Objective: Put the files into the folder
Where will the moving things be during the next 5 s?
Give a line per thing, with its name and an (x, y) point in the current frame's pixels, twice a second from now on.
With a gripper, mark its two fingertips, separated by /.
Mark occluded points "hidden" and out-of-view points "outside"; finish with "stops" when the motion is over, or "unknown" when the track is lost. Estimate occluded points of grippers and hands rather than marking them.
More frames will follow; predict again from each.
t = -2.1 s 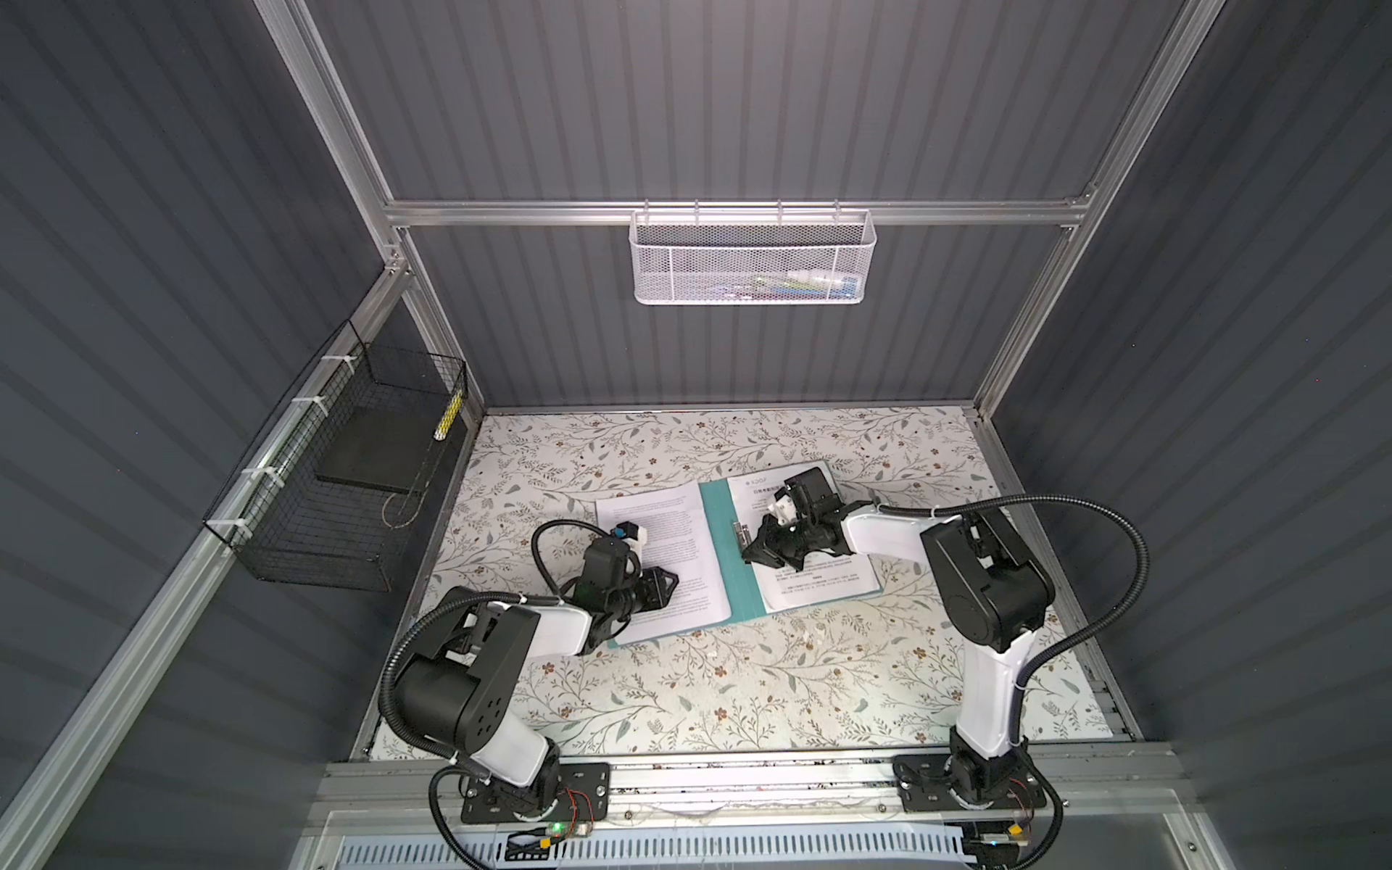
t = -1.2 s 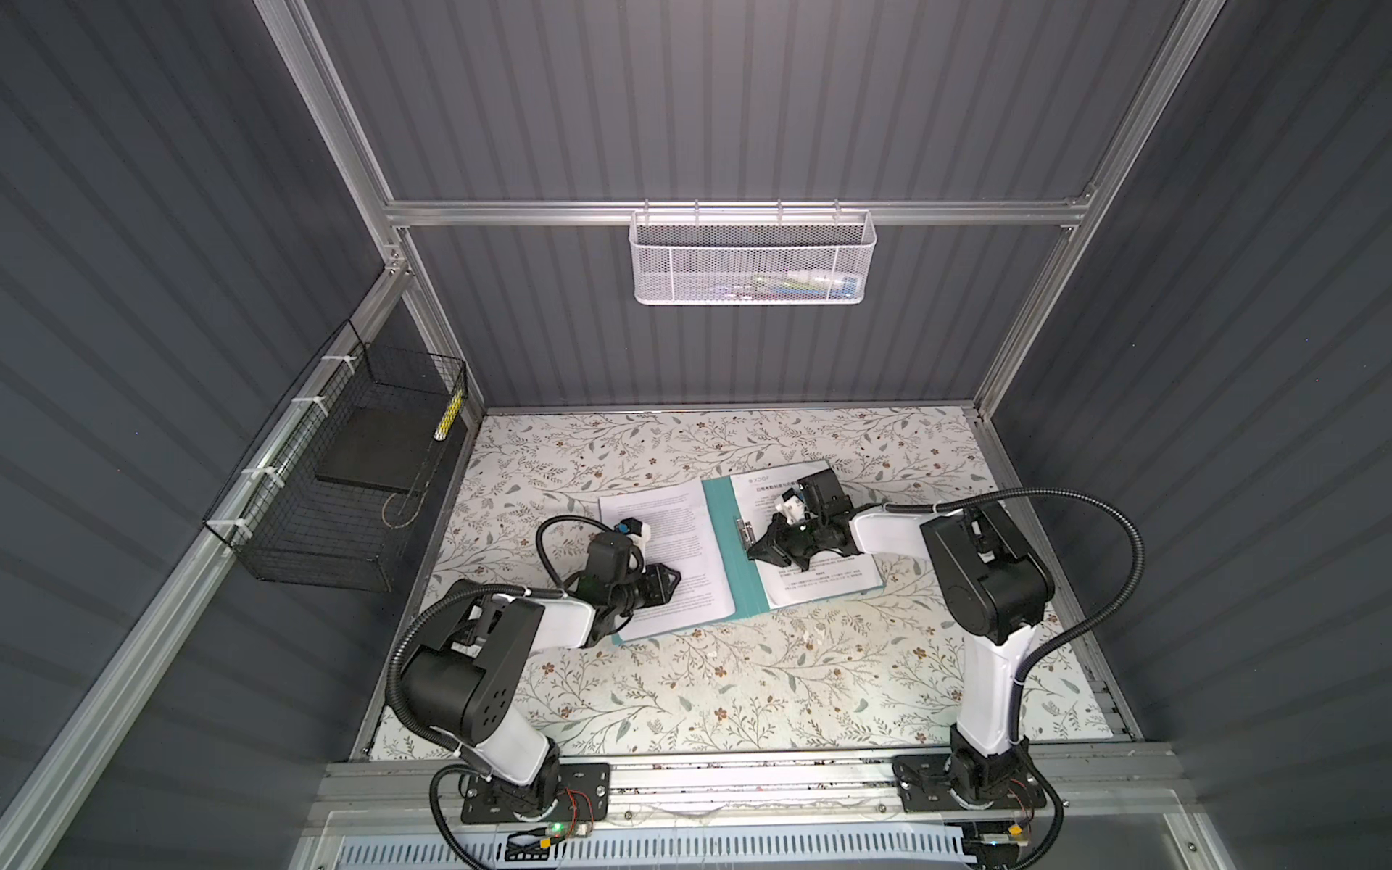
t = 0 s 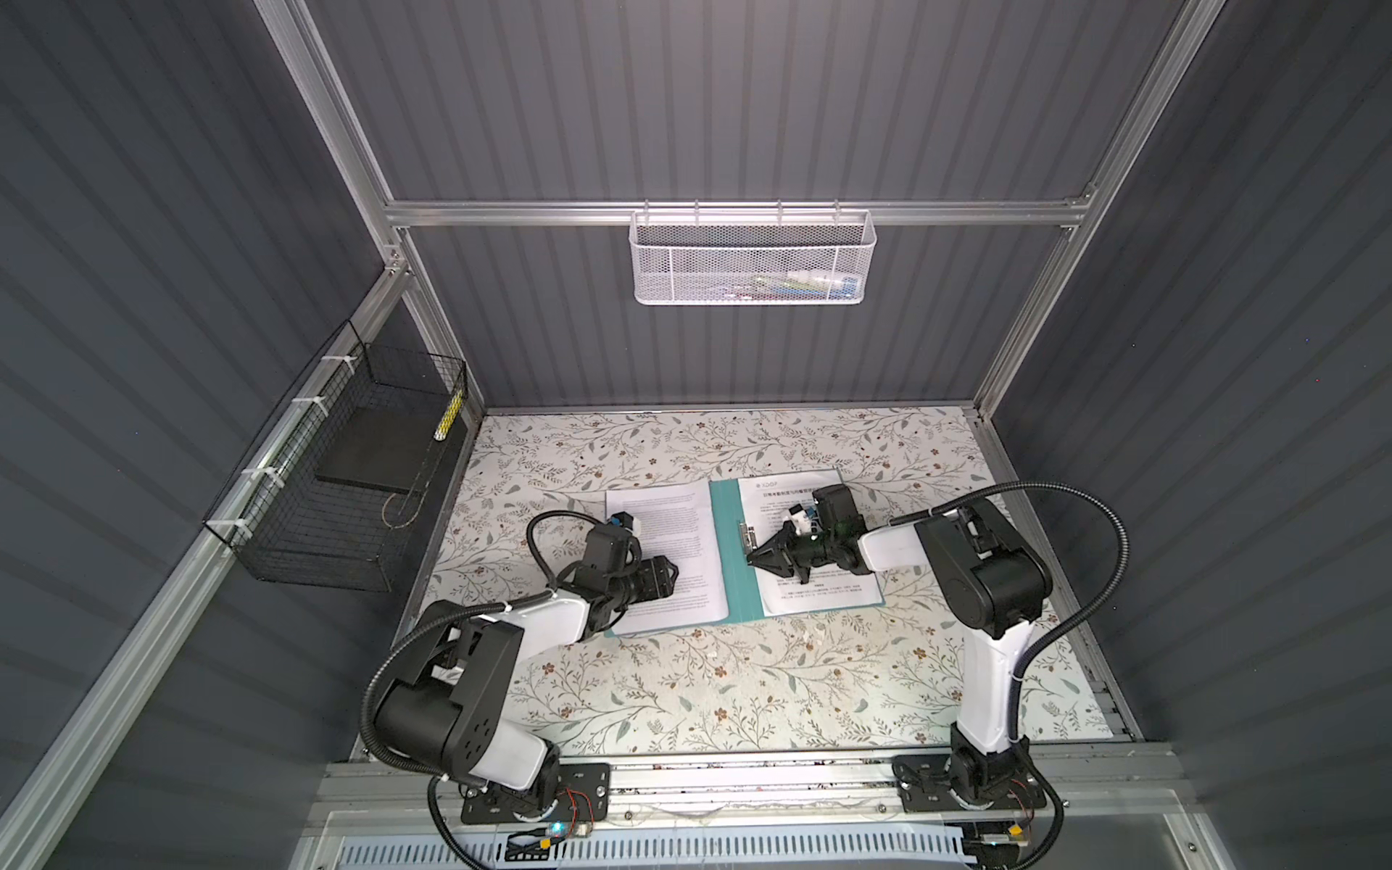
teal folder with papers: (737, 548) (737, 548) (737, 548) (738, 548) (739, 548) (753, 548) (763, 544) (753, 539) (741, 533) (736, 525) (757, 522)
robot's left gripper: (644, 577)/(676, 570) (593, 554)/(630, 541) (580, 566)/(617, 547) (590, 601)/(626, 579) (609, 593)/(640, 573) (627, 597)/(649, 579) (642, 586)/(654, 571) (656, 584)/(664, 571) (639, 560)/(658, 548) (640, 542)/(662, 530) (691, 520)/(717, 514)
robot's right gripper: (750, 558)/(752, 561) (768, 521)/(777, 531) (865, 505)/(896, 521) (881, 534)/(911, 553) (866, 535)/(890, 554) (868, 531)/(891, 550) (877, 527)/(900, 545) (860, 530)/(881, 549) (847, 533)/(867, 551) (827, 542)/(848, 559) (828, 543)/(849, 559)

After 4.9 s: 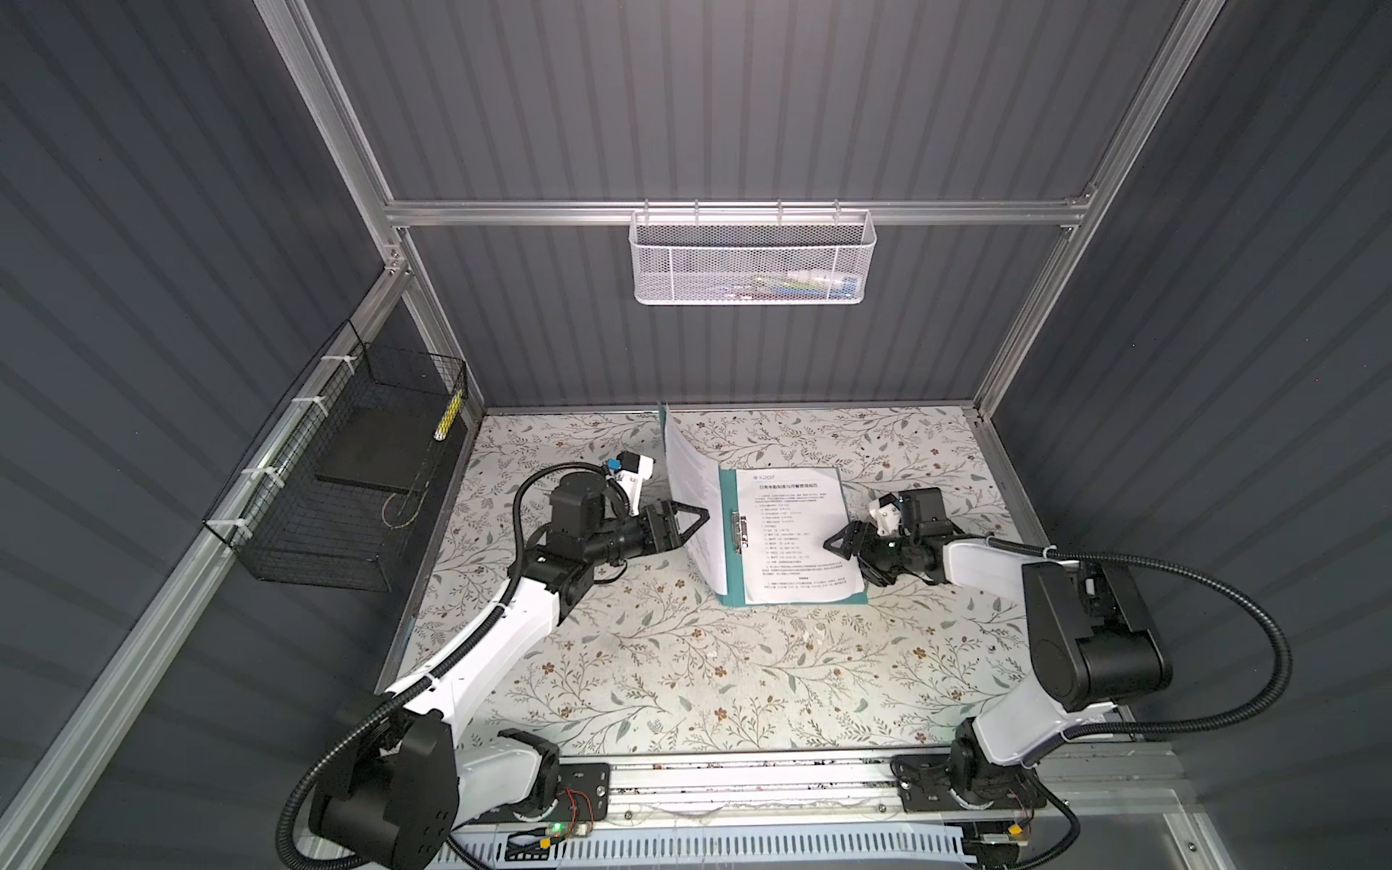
teal folder with papers: (753, 522) (774, 525) (786, 531) stops
robot's left gripper: (683, 522)/(708, 515) (756, 525)/(785, 523) (774, 523)/(804, 524) (757, 520)/(791, 523) (676, 525)/(725, 527) (623, 531)/(676, 528) (603, 523)/(658, 526) (519, 551)/(572, 542) (526, 529)/(577, 519) stops
robot's right gripper: (826, 544)/(847, 560) (862, 531)/(888, 549) (889, 533)/(917, 554) (880, 540)/(907, 562) (863, 521)/(890, 541) (823, 513)/(855, 529) (812, 523)/(854, 517) (827, 519)/(878, 514) (918, 508)/(974, 520) (922, 514)/(975, 524) (914, 508)/(968, 515)

